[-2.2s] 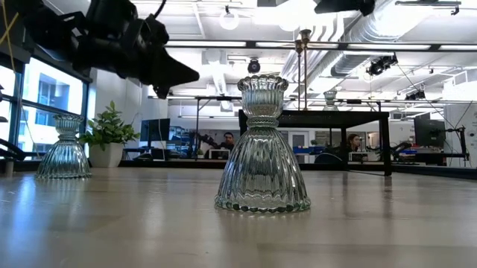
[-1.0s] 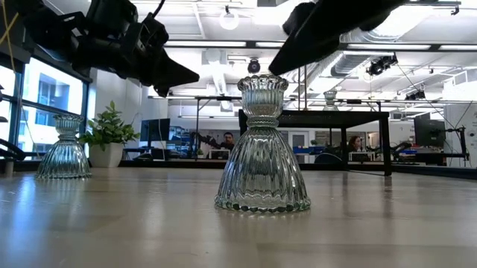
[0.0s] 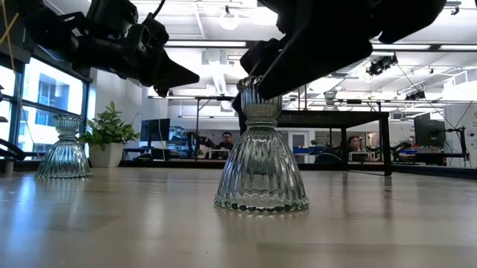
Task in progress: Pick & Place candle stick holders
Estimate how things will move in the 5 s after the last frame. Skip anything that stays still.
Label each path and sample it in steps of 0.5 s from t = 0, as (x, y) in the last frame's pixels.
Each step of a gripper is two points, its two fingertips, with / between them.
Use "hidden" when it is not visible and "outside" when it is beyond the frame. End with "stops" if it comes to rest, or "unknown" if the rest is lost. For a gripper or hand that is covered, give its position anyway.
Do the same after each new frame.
ribbed glass candle holder: (262, 144) (310, 74) (350, 53) (357, 69) (347, 86) (340, 97) (337, 98) stops
robot's right gripper: (259, 93)/(236, 107) (286, 38)/(269, 55) (356, 24)/(357, 31) (338, 64)/(342, 66) (333, 81)/(338, 83) (329, 85)/(335, 86) (329, 84)/(335, 86) (327, 90)/(334, 92) stops

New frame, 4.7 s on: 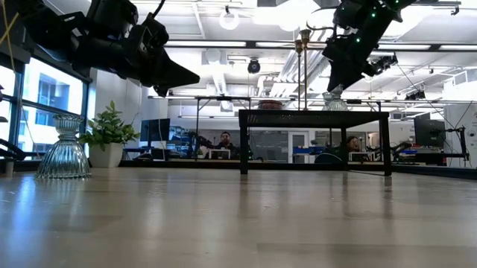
brass candlestick: hidden hidden hidden hidden hidden hidden hidden hidden hidden (202, 79) (212, 82)
robot's left gripper: (199, 79)/(199, 79) (199, 79)/(199, 79) (198, 82)/(198, 82) (206, 75)/(206, 75) (82, 48)/(81, 48) outside outside outside (135, 66)/(133, 65) (236, 59)/(235, 59) (235, 73)/(235, 73)
robot's right gripper: (329, 91)/(336, 93) (328, 90)/(337, 92) (336, 57)/(342, 60) (345, 33)/(345, 34) (346, 44)/(346, 44) (347, 41)/(346, 41) (346, 41)/(346, 41) (346, 42)/(346, 42) (349, 48)/(349, 48) (327, 60)/(326, 65) (243, 19)/(248, 44)

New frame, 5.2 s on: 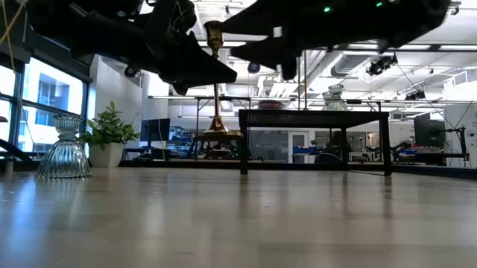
brass candlestick: (216, 83) (215, 84) (214, 84) (249, 63) (279, 48) (289, 59) (299, 70) (308, 79) stops
robot's left gripper: (234, 77)/(234, 77) (233, 80)/(233, 80) (233, 82)/(233, 78) (211, 75)/(207, 63) (198, 74)/(196, 65) (199, 71)/(199, 66) (199, 71)/(199, 66) stops
robot's right gripper: (221, 27)/(230, 50) (203, 20)/(209, 40) (204, 26)/(207, 36) (216, 8)/(219, 18) (277, 15)/(282, 20) (293, 52)/(299, 54) (299, 58)/(305, 60) (299, 58)/(305, 60) (301, 57)/(307, 59) (302, 57)/(309, 60) (301, 49)/(314, 55)

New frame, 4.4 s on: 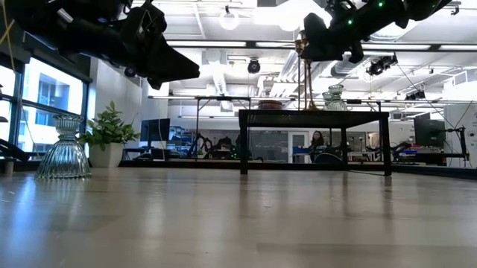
ribbed glass candle holder: (65, 147) (65, 147) (65, 147) (65, 147) (65, 147) (65, 147) (64, 147) (63, 147) (130, 113) (244, 131) (246, 138)
robot's left gripper: (199, 73)/(198, 69) (198, 74)/(197, 69) (198, 76)/(197, 71) (198, 78)/(197, 73) (149, 64)/(149, 64) (75, 86)/(73, 81) (69, 111)/(72, 110) (66, 127)/(67, 127) (120, 97)/(121, 90) (230, 109)/(231, 104) (250, 133)/(252, 132)
robot's right gripper: (301, 57)/(308, 60) (300, 53)/(313, 58) (311, 25)/(323, 32) (324, 15)/(326, 19) (348, 28)/(347, 29) (355, 30)/(355, 30) stops

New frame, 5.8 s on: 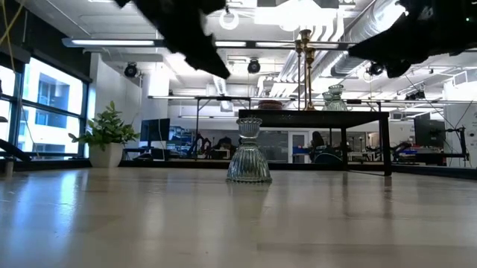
ribbed glass candle holder: (249, 150) (249, 150) (249, 150) (249, 144) (273, 111) (344, 69) (358, 80) (352, 92) (348, 95) stops
robot's left gripper: (226, 75)/(222, 69) (195, 58)/(195, 58) (185, 72)/(185, 72) (184, 77)/(184, 77) stops
robot's right gripper: (348, 52)/(348, 52) (314, 117)/(316, 122) (246, 139)/(259, 147) (229, 139)/(243, 142) (250, 77)/(256, 81) (336, 54)/(341, 58) (344, 70)/(350, 71) (341, 84)/(348, 86) (336, 89)/(343, 91) (337, 89)/(347, 91) (333, 57)/(345, 61)

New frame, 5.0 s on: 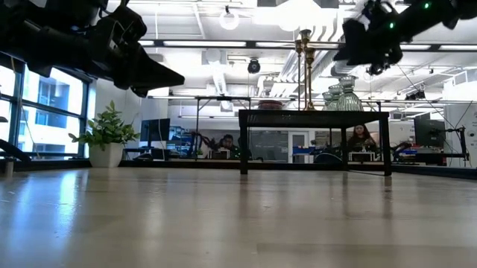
small grey patterned candle cup: hidden hidden hidden hidden hidden hidden hidden hidden (347, 138) (268, 162) (256, 166)
robot's left gripper: (183, 80)/(183, 80) (178, 92)/(178, 92) (178, 94)/(178, 94) (178, 95)/(178, 95) (178, 97)/(178, 97) (179, 105)/(179, 105) stops
robot's right gripper: (333, 60)/(346, 64) (346, 39)/(346, 40) (448, 63)/(448, 63) outside outside outside outside outside (353, 155)/(357, 158) (266, 175)/(273, 171) (256, 173)/(264, 168)

